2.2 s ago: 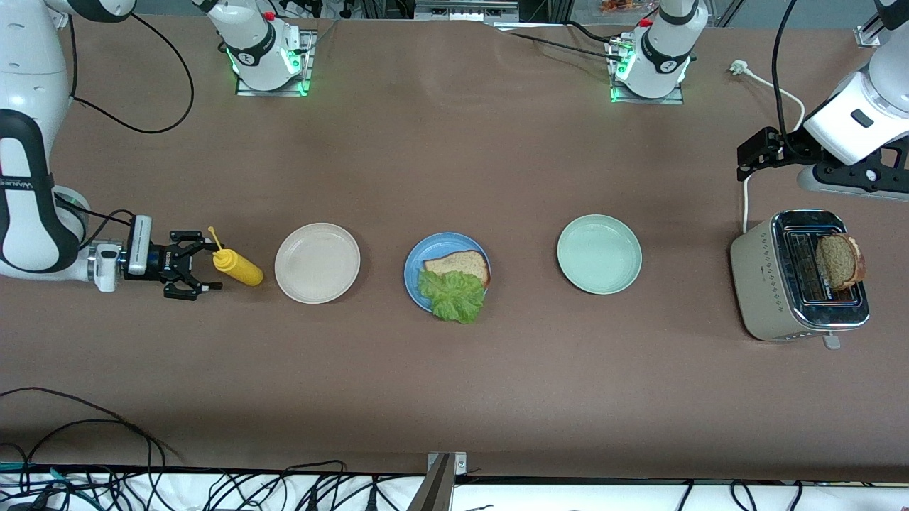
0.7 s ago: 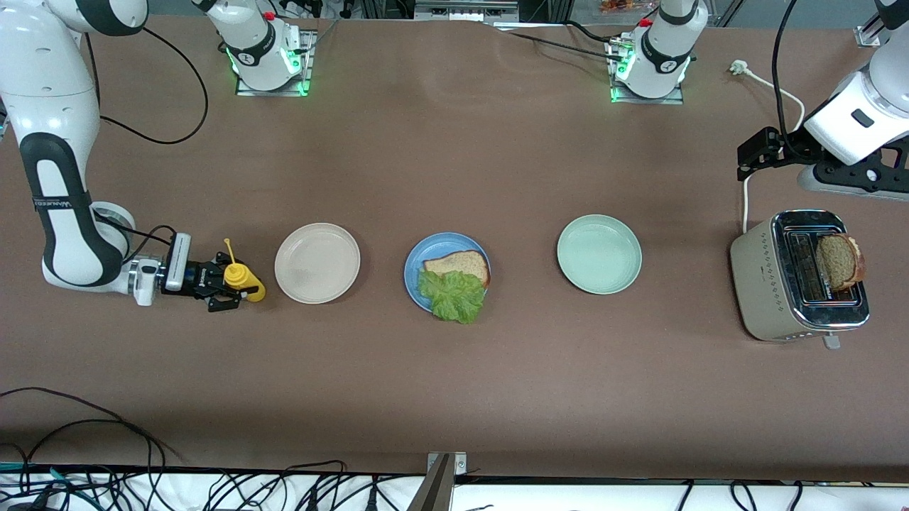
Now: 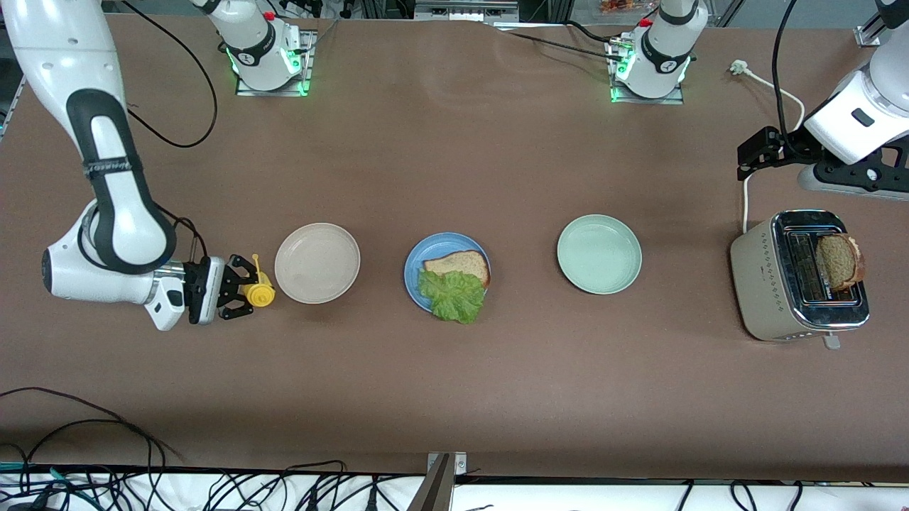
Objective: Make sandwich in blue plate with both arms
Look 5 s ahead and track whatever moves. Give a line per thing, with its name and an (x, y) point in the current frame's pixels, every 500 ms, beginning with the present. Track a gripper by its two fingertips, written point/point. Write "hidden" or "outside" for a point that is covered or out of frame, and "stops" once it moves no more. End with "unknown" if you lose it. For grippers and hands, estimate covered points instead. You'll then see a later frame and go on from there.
yellow mustard bottle: (259, 294) (314, 283) (365, 264) (381, 242) (391, 251) (392, 257) (383, 265) (368, 274) (297, 268) (254, 253) (239, 256)
robot's right gripper: (270, 293)/(271, 288) (300, 274)/(302, 270) (355, 256)/(358, 252) (381, 253)/(384, 249) (380, 259)/(382, 255) (382, 264)/(384, 261) (378, 276)/(379, 273) (364, 286)/(365, 282) (303, 281)/(304, 275) (238, 265)/(238, 259) (187, 258)/(186, 252)

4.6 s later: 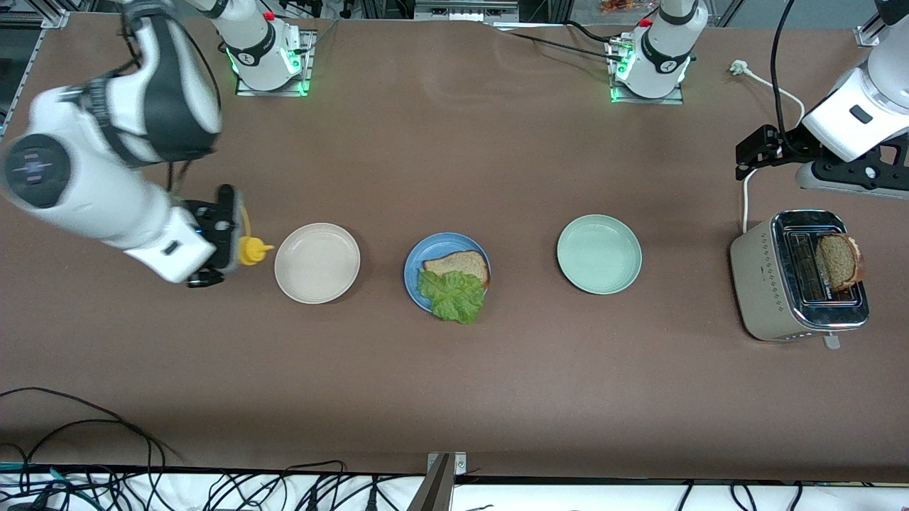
yellow mustard bottle: (249, 251) (237, 257) (226, 262) (224, 267) (232, 267) stops
robot's left gripper: (740, 174)/(799, 182) (740, 175)/(799, 183) (760, 195)/(818, 200) (806, 227)/(864, 229) (845, 248)/(902, 250) (842, 261)/(893, 266) (837, 264)/(884, 269) (830, 265)/(876, 271) (825, 265)/(869, 271) (822, 267)/(852, 271) (830, 268)/(845, 270)
robot's right gripper: (228, 264)/(229, 258) (189, 257)/(188, 251) (217, 261)/(217, 256) (244, 275)/(243, 270) (250, 273)/(250, 268) (254, 269)/(253, 265) (254, 273)/(253, 265) (246, 287)/(245, 256) (220, 288)/(218, 254) (178, 281)/(174, 242) (141, 271)/(142, 226)

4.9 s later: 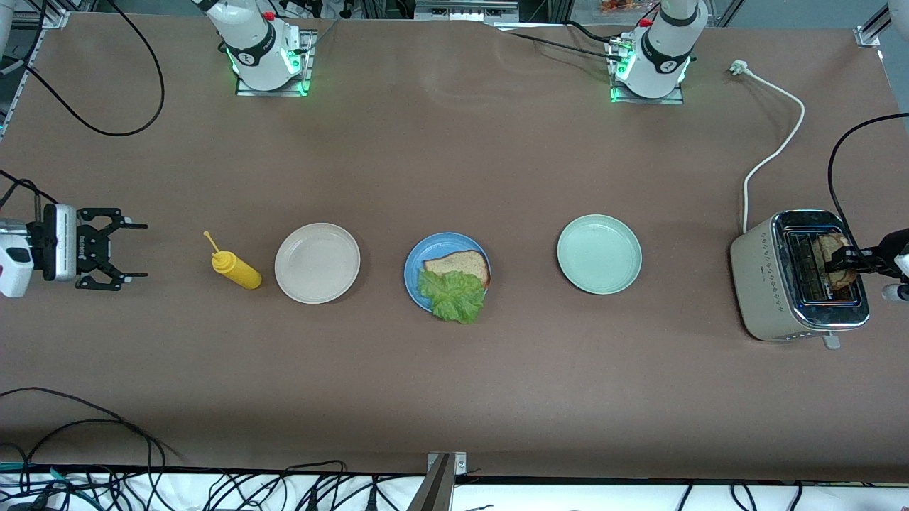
toasted brown bread slice: (834, 261) (847, 265) (859, 269) (869, 270) (831, 249) (756, 241) (673, 229) (604, 218) (542, 212) (495, 225) (470, 239)
robot's left gripper: (828, 267)/(846, 270) (842, 269)/(849, 270) (867, 278)/(873, 279) (892, 270)/(898, 271) (852, 244)/(858, 246) (773, 240)/(778, 243) (685, 230)/(689, 233) (611, 215)/(615, 217) (551, 216)/(556, 218) (504, 230)/(507, 232) (477, 244)/(480, 245)
robot's right gripper: (145, 272)/(145, 228) (119, 256)/(134, 211) (117, 242)/(152, 211) (127, 236)/(172, 221) (123, 219)/(175, 213) (86, 187)/(143, 183) (70, 197)/(126, 193) (83, 198)/(140, 191) (89, 200)/(146, 193) (97, 207)/(154, 200) (95, 211)/(152, 204)

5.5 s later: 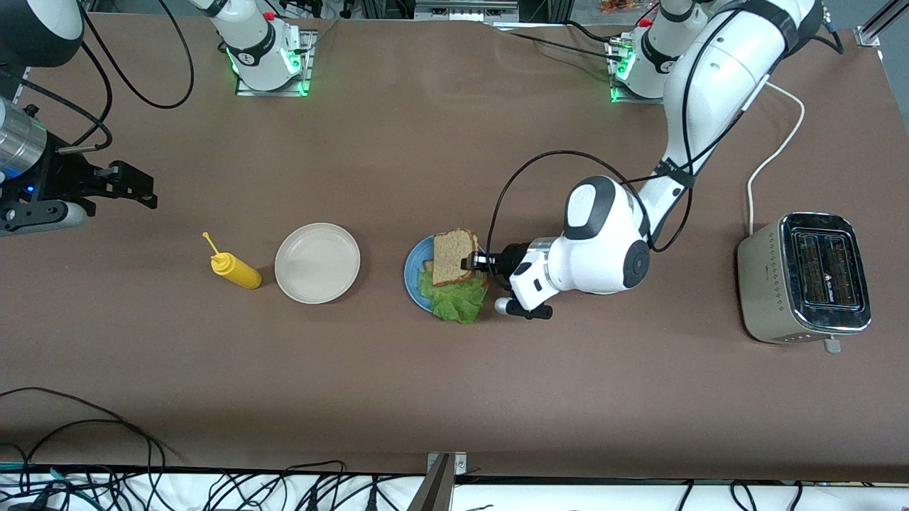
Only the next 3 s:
robot's left gripper: (463, 263)/(466, 264) (459, 269)/(463, 270) (456, 272)/(476, 275) (459, 268)/(492, 274) (495, 245)/(535, 255) (569, 209)/(618, 218) (645, 174)/(700, 176)

